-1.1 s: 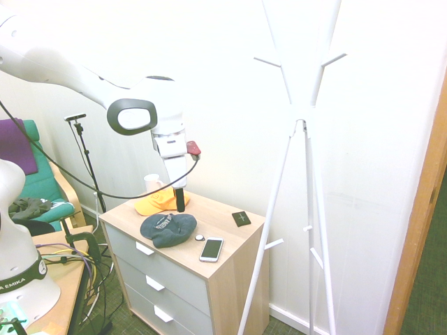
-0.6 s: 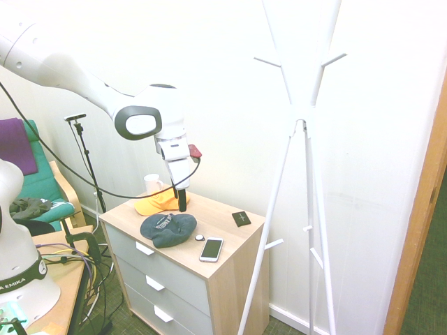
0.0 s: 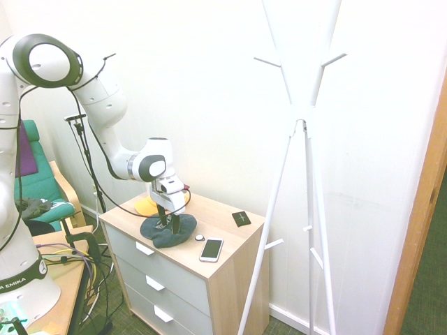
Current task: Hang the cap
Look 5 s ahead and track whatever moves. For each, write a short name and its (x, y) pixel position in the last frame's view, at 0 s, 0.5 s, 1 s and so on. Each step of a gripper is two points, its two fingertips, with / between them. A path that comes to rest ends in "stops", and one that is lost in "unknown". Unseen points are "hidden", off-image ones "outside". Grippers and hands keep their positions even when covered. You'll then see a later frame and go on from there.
dark blue-grey baseball cap: (168, 230) (168, 230) (168, 230) (168, 230) (167, 229) (178, 208) (196, 162) (235, 99) (259, 58) (265, 70) (263, 93)
gripper: (175, 231)/(164, 224) (180, 235)/(168, 230) (180, 235)/(170, 230) (179, 235)/(173, 232) (177, 234)/(176, 234) (191, 196)/(191, 196) (199, 132)/(199, 132) (225, 46)/(225, 46) outside (247, 43)/(247, 43) (229, 78)/(229, 78)

